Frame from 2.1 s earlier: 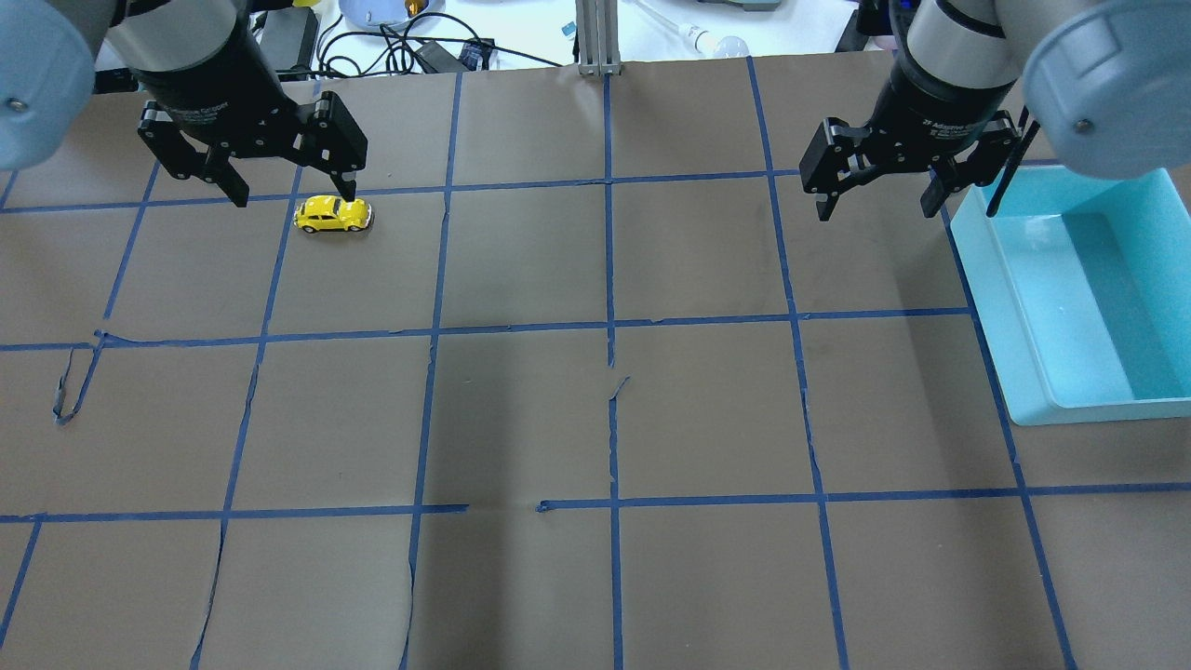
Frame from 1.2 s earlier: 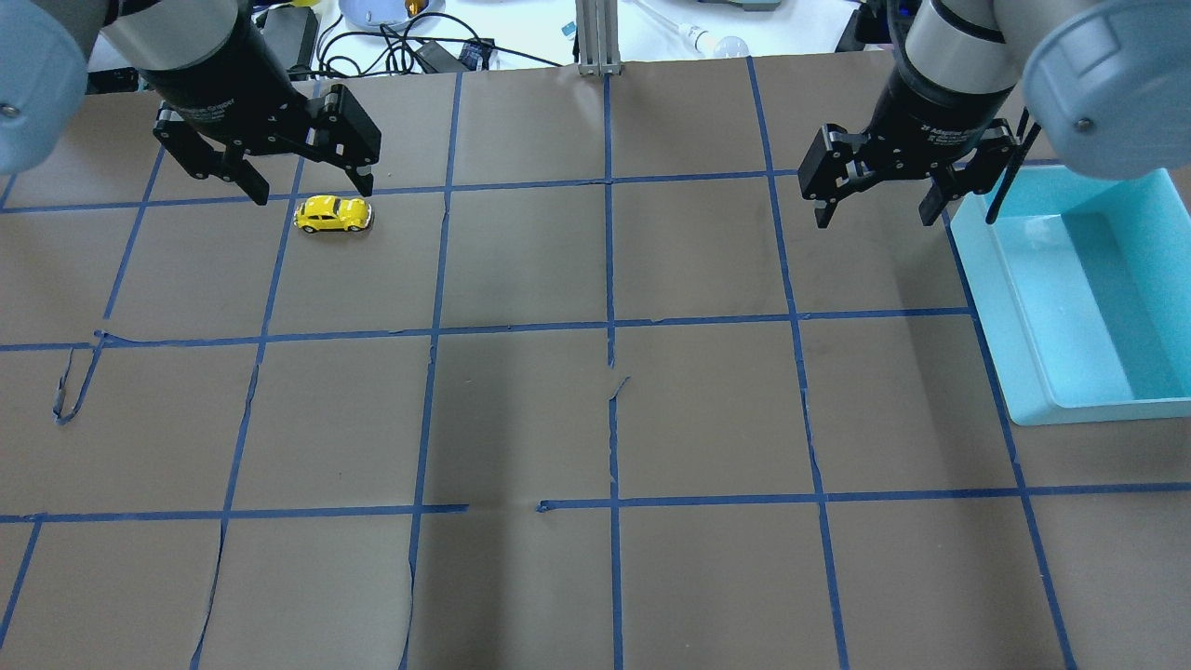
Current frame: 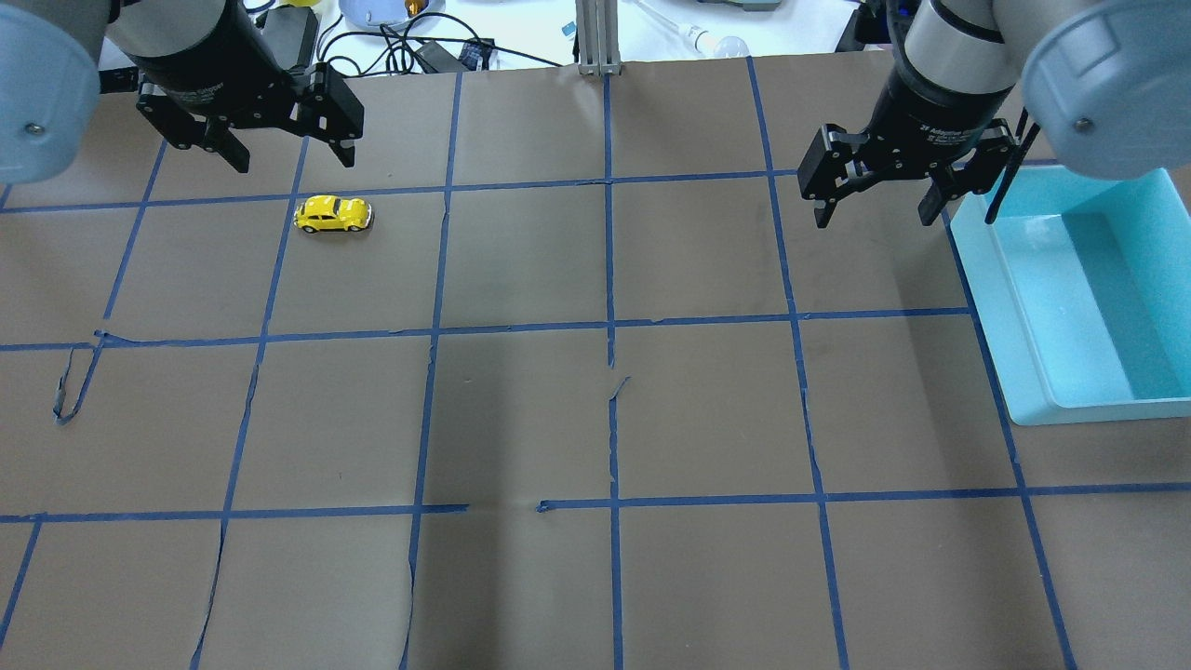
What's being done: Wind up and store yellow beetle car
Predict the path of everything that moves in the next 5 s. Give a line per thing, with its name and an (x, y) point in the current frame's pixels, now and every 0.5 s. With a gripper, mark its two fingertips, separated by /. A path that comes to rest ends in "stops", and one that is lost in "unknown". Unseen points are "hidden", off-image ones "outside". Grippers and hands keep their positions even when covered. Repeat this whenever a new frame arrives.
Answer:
robot's left gripper: (255, 163)/(349, 157) (259, 180)/(352, 175) (263, 168)/(345, 185) (256, 159)/(297, 203) (286, 190)/(303, 239) (310, 203)/(317, 253) (316, 163)/(313, 214) (326, 182)/(313, 227) (328, 176)/(315, 219) stops
robot's right gripper: (824, 219)/(919, 217) (821, 219)/(916, 218) (800, 218)/(892, 220) (799, 217)/(891, 220) (798, 217)/(890, 220) (797, 217)/(889, 220) (798, 214)/(890, 217) (799, 214)/(890, 217) (799, 214)/(891, 217) (803, 210)/(897, 212) (818, 235)/(913, 237)

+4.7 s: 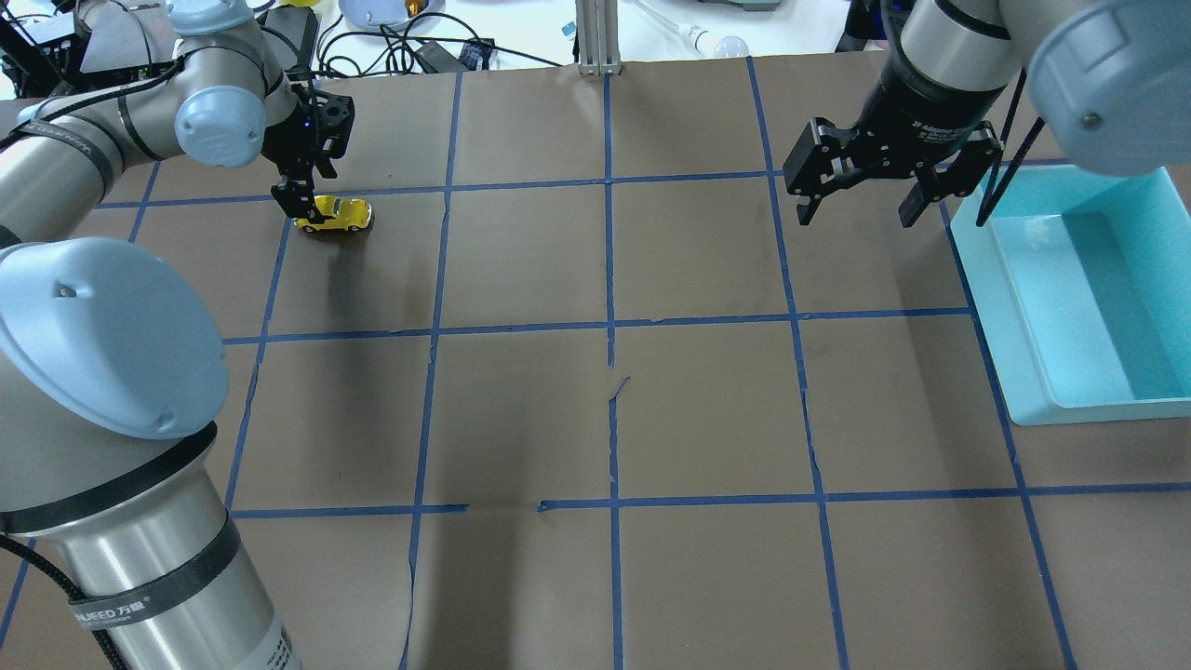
yellow beetle toy car: (333, 214) (333, 214) (333, 214) (333, 215) (333, 216) (333, 216) (327, 217) (321, 217) (313, 218) (300, 221) (288, 223)
robot's left gripper: (332, 175)/(321, 216) (333, 185)/(325, 213) (333, 188)/(326, 213) (333, 192)/(327, 216) (333, 196)/(328, 215) (333, 196)/(328, 215) (331, 198)/(326, 216) (326, 199)/(321, 218) (315, 200)/(310, 218) (300, 201)/(295, 220) (285, 205)/(279, 223)
robot's right gripper: (806, 217)/(900, 219) (825, 237)/(921, 238) stops

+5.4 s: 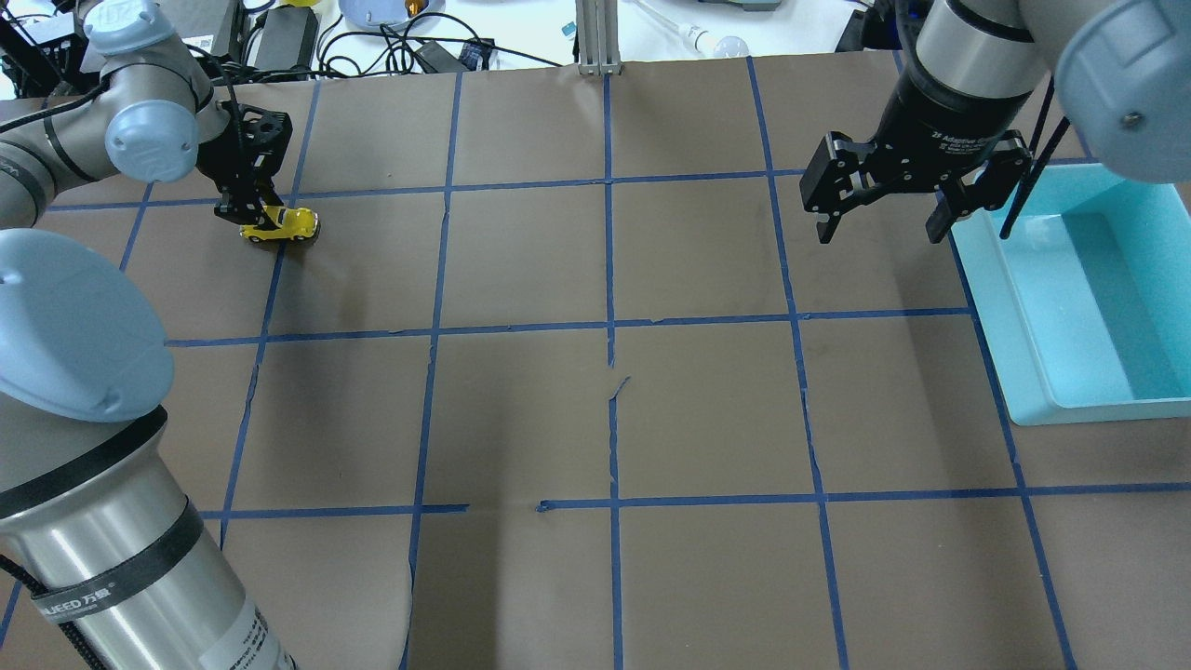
yellow beetle toy car: (279, 225) (278, 225) (275, 226) (269, 227) (280, 226) (313, 224) (410, 222) (570, 219) (687, 215) (735, 214) (735, 214)
robot's left gripper: (281, 206)/(275, 224) (280, 206)/(274, 224) (279, 206)/(273, 224) (270, 207)/(263, 226) (268, 207)/(261, 225) (267, 190)/(253, 232) (266, 186)/(251, 232) (266, 186)/(251, 232) (273, 179)/(270, 226) (278, 172)/(307, 218) (317, 177)/(382, 210)

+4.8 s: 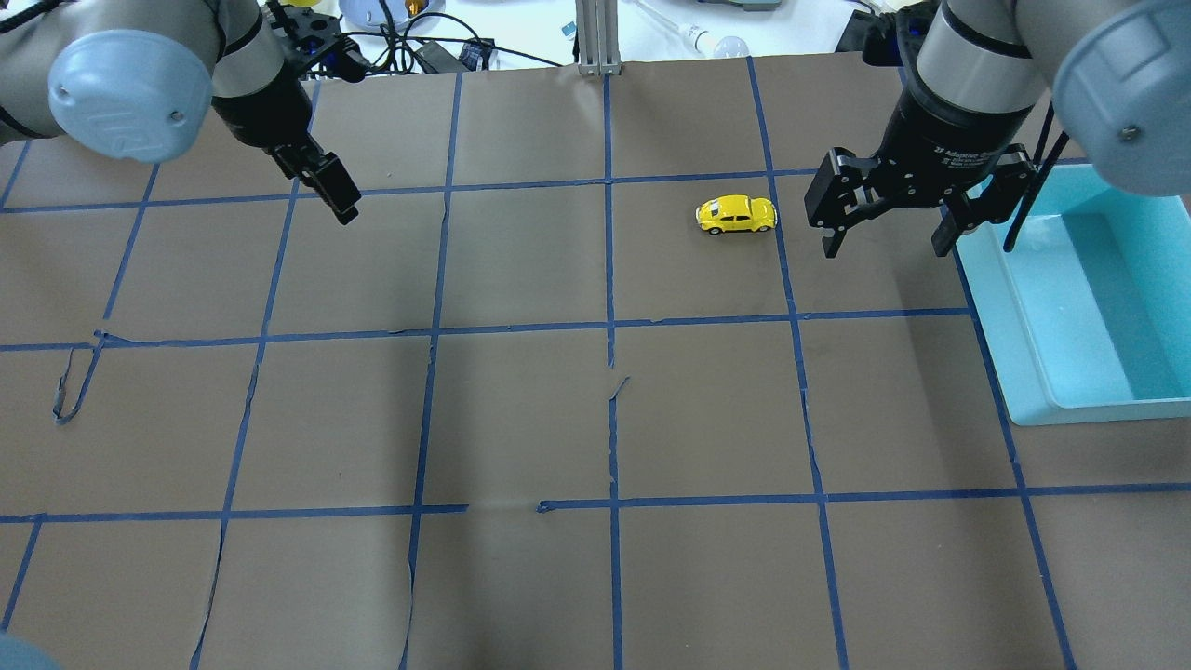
robot's left gripper: (304, 173)/(357, 213) (314, 193)/(394, 215) (284, 197)/(376, 211) (269, 191)/(362, 203) (263, 191)/(358, 199) (255, 194)/(350, 200) stops
robot's right gripper: (832, 248)/(933, 248) (834, 248)/(935, 247) (835, 247)/(936, 246) (835, 245)/(937, 243) (833, 241)/(933, 240) (833, 242)/(933, 241) (833, 242)/(934, 241) (830, 242)/(930, 242) (828, 243)/(928, 243) (816, 201)/(908, 192) (793, 166)/(865, 135)

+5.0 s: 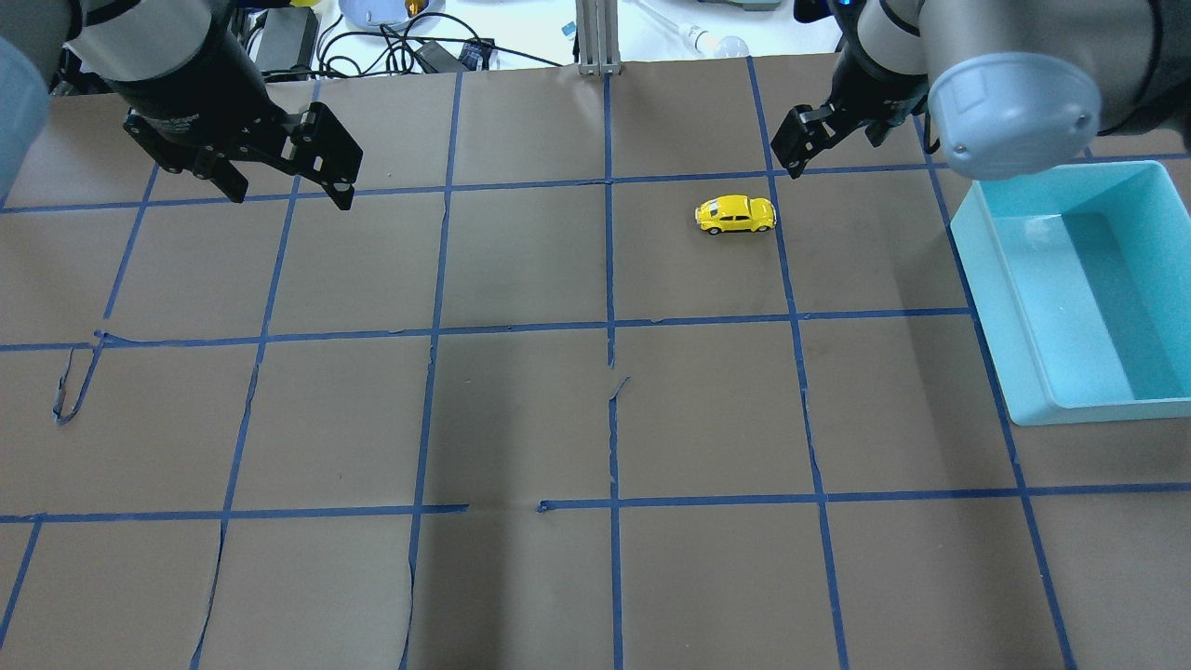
yellow beetle toy car: (735, 214) (735, 214) (735, 214) (735, 214) (735, 214) (734, 213) (742, 201) (787, 176) (923, 154) (1053, 174) (1078, 230)
robot's right gripper: (795, 168)/(869, 139) (752, 166)/(802, 118) (721, 195)/(751, 141) (719, 218)/(740, 165) (724, 235)/(742, 183) (728, 235)/(744, 189) (739, 219)/(748, 195) (780, 187)/(790, 160) (926, 166)/(931, 136) (1077, 192)/(1070, 162) (1101, 245)/(1089, 215)

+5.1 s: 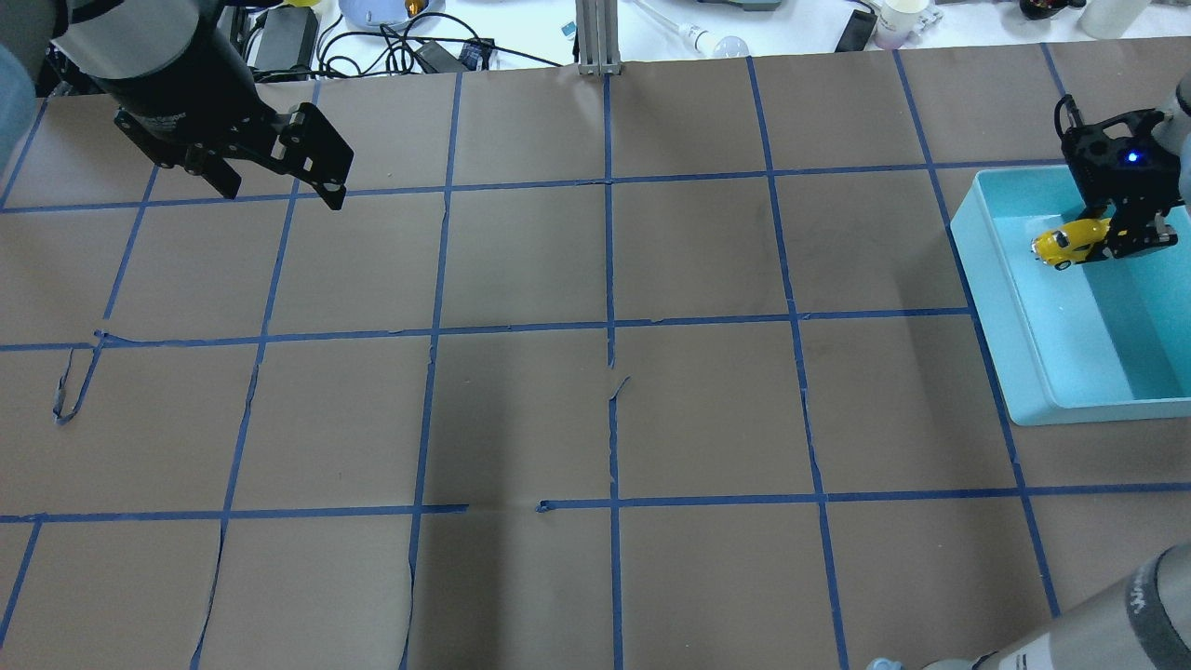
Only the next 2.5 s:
yellow beetle toy car: (1081, 240) (1069, 290) (1061, 311) stops
robot's right gripper: (1097, 255)/(1084, 226) (1086, 305)/(1074, 277) (1093, 315)/(1076, 276) (1137, 277)/(1138, 218) (1151, 261)/outside (1019, 205)/(1117, 190)

